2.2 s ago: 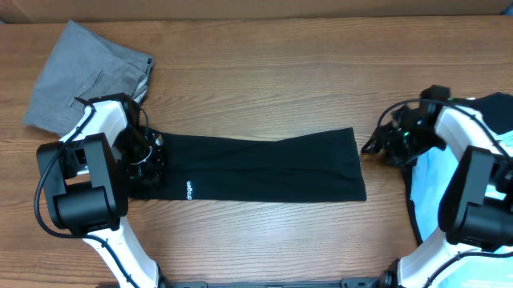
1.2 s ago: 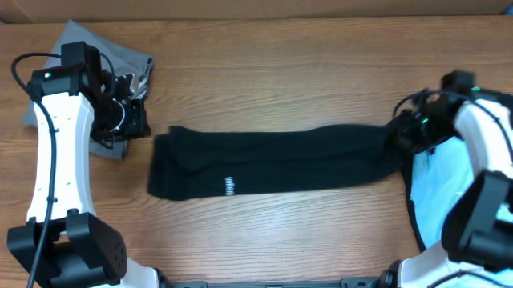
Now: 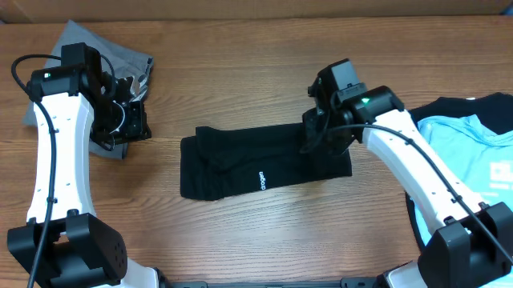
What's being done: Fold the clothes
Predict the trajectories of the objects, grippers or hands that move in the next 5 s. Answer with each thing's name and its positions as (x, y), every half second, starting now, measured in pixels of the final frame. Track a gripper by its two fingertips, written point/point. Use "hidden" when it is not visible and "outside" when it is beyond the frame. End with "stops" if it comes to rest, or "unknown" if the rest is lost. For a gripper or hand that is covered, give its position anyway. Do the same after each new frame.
black garment with white logo: (263, 160) (263, 159) (263, 158) (264, 158) (265, 158) (265, 158) (261, 158) (244, 159) (227, 160) (210, 156) (195, 149)
robot's left gripper: (141, 137)/(150, 135) (140, 137)/(150, 135) (139, 137)/(152, 134) (139, 137)/(152, 134) (139, 136)/(152, 133) (135, 138)/(157, 134) (177, 153)/(206, 148) (202, 160)/(228, 159) (204, 177)/(205, 177) (164, 113)/(165, 113) (196, 136)/(204, 137)
robot's right gripper: (306, 140)/(308, 140) (293, 148)/(303, 147) (304, 158)/(305, 158) (278, 162)/(278, 162) (312, 138)/(313, 138) (264, 146)/(264, 146) (306, 138)/(306, 138) (307, 140)/(307, 140) (309, 142)/(309, 142) (315, 140)/(315, 140) (316, 142)/(317, 143)

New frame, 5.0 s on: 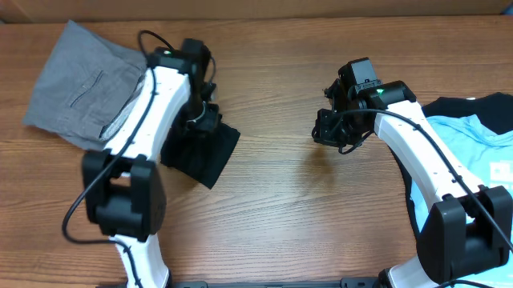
black garment with white logo: (195, 149) (198, 148) (203, 147) (208, 149) (210, 151) (213, 153) (218, 155) (219, 154) (220, 153) (222, 155) (197, 117)
robot's left gripper: (196, 136)/(204, 137) (188, 143)/(224, 149) (171, 114)/(176, 114) (207, 150)/(207, 150) (241, 156)/(244, 154) (197, 122)/(197, 122) (225, 152)/(225, 152) (174, 134)/(191, 130) (170, 141)/(198, 134) (201, 150)/(202, 150) (179, 105)/(181, 104)
robot's right gripper: (316, 142)/(317, 143) (317, 143)/(317, 143) (286, 131)/(287, 131) (244, 132)/(244, 132) (271, 124)/(273, 124) (267, 124)/(271, 124) (264, 123)/(269, 123) (227, 165)/(231, 164) (243, 175)/(245, 176) (244, 176)/(245, 176) (279, 140)/(279, 140)

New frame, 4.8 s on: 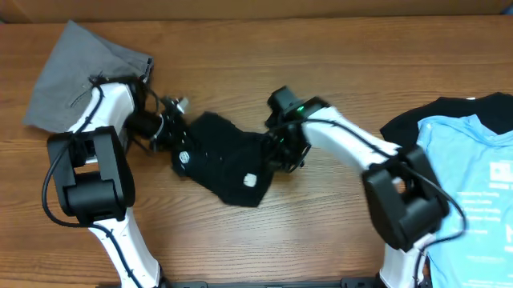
black garment with white logo: (224, 158) (155, 55) (118, 54) (113, 65) (109, 75) stops
robot's left gripper: (196, 146)/(198, 145) (143, 43)/(145, 42) (99, 47)/(102, 45) (44, 104)/(73, 79) (23, 109)/(47, 82) (76, 71)/(125, 72) (79, 143)/(144, 149) (77, 164)/(143, 169) stops
robot's right gripper: (264, 170)/(265, 171) (289, 129)/(290, 129) (295, 137)/(295, 137) (297, 139)/(297, 139) (300, 140)/(300, 140) (317, 97)/(350, 96) (371, 126)/(423, 119) (365, 146)/(416, 139) (374, 115)/(430, 106) (384, 136)/(434, 134) (375, 163)/(419, 160)

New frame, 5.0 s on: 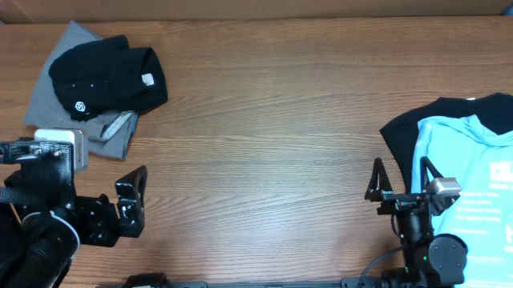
robot's left gripper: (78, 164)/(144, 168) (78, 164)/(144, 168) (78, 164)/(144, 168) (70, 147)/(139, 151) (89, 91)/(154, 104) (118, 148)/(173, 158) (131, 155)/(181, 164) (142, 160)/(187, 168) (147, 166)/(189, 173) stops
robot's right gripper: (375, 163)/(419, 160) (363, 163)/(404, 158) (358, 167)/(398, 163) stops

